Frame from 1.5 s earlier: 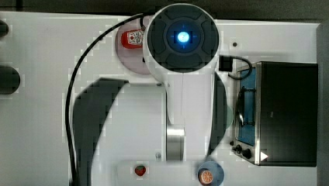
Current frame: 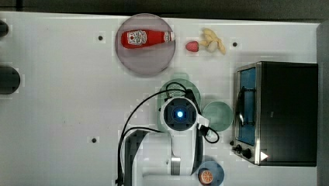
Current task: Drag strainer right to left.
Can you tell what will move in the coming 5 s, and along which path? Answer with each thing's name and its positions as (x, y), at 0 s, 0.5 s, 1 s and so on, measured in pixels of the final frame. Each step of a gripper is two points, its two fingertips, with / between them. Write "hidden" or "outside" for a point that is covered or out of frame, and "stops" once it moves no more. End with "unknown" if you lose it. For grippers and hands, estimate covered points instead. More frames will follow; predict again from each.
green oval strainer: (179, 110) (178, 110) (177, 110) (172, 110) (158, 110) (143, 110) (127, 110) (114, 110) (100, 107) (86, 107) (76, 108)
gripper: (178, 131)/(170, 108) (173, 119)/(169, 98) (164, 125)/(162, 104) (155, 124)/(154, 103) (141, 121)/(140, 100) (127, 122)/(126, 102) (109, 122)/(108, 102) (98, 121)/(97, 101) (83, 122)/(83, 101) (74, 120)/(75, 99) (64, 120)/(64, 100)

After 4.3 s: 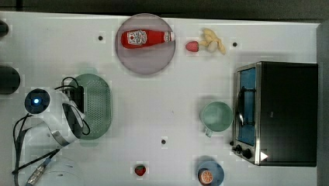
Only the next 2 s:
green oval strainer: (90, 106) (79, 107) (72, 109) stops
gripper: (76, 119)/(76, 98) (67, 120)/(68, 99) (58, 125)/(57, 104) (72, 132)/(68, 109) (120, 96)/(108, 63)

